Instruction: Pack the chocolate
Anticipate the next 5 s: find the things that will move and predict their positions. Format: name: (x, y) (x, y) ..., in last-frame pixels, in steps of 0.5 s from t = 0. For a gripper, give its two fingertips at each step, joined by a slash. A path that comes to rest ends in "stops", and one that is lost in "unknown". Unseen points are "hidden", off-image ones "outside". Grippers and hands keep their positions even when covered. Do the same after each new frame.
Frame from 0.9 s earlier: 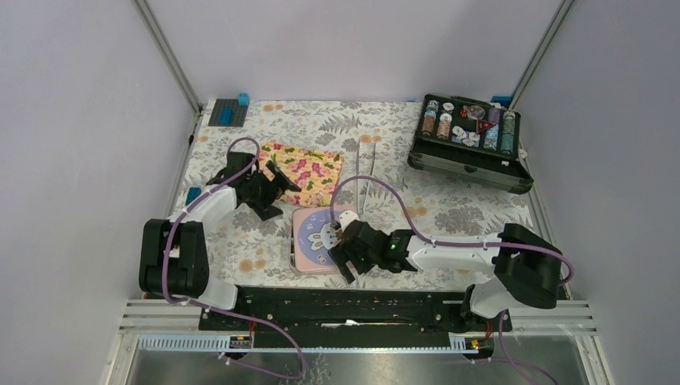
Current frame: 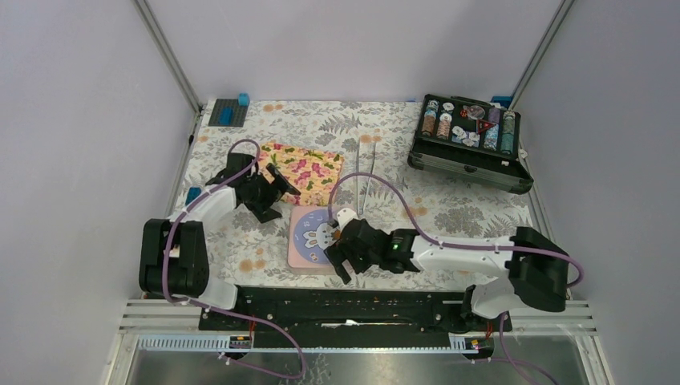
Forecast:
robot's left gripper: (281, 214)/(299, 192) (257, 221)/(277, 200) (258, 244)/(280, 223) (255, 244)/(278, 224) (266, 193)/(295, 179) (276, 235)/(303, 222) (266, 198)/(293, 182) (245, 242)/(270, 223) (256, 252)/(282, 234) (251, 242)/(277, 225) (265, 203)/(296, 193)
robot's right gripper: (338, 271)/(361, 251) (368, 240)/(397, 234) (357, 242)/(386, 236) (355, 234)/(383, 228) (339, 237)/(368, 228) (333, 254)/(362, 245) (318, 232)/(348, 223) (366, 237)/(396, 234) (352, 238)/(381, 232) (355, 233)/(385, 227) (364, 230)/(394, 225)

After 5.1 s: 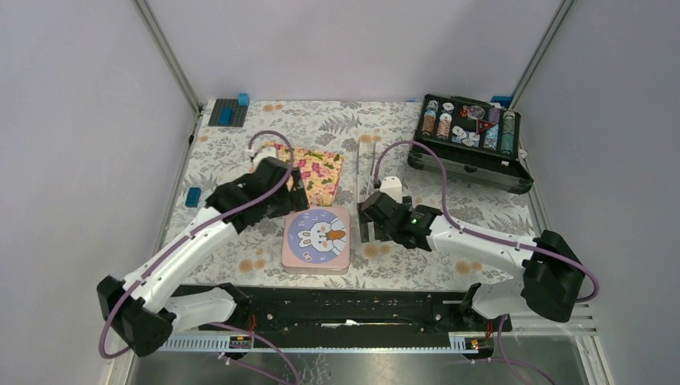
robot's left gripper: (272, 209)/(304, 201) (258, 240)/(288, 233) (268, 201)/(299, 191) (264, 222)/(293, 213) (270, 220)/(300, 211) (269, 226)/(298, 217) (270, 208)/(300, 198) (271, 221)/(300, 212) (265, 213)/(295, 203) (260, 194)/(292, 185) (244, 189)/(277, 178)
robot's right gripper: (366, 230)/(397, 226) (371, 234)/(402, 230) (365, 224)/(396, 221) (340, 254)/(369, 247) (337, 225)/(368, 218) (339, 216)/(368, 211) (337, 201)/(368, 194) (339, 212)/(368, 204) (344, 211)/(373, 204) (356, 189)/(389, 184) (412, 194)/(447, 199)

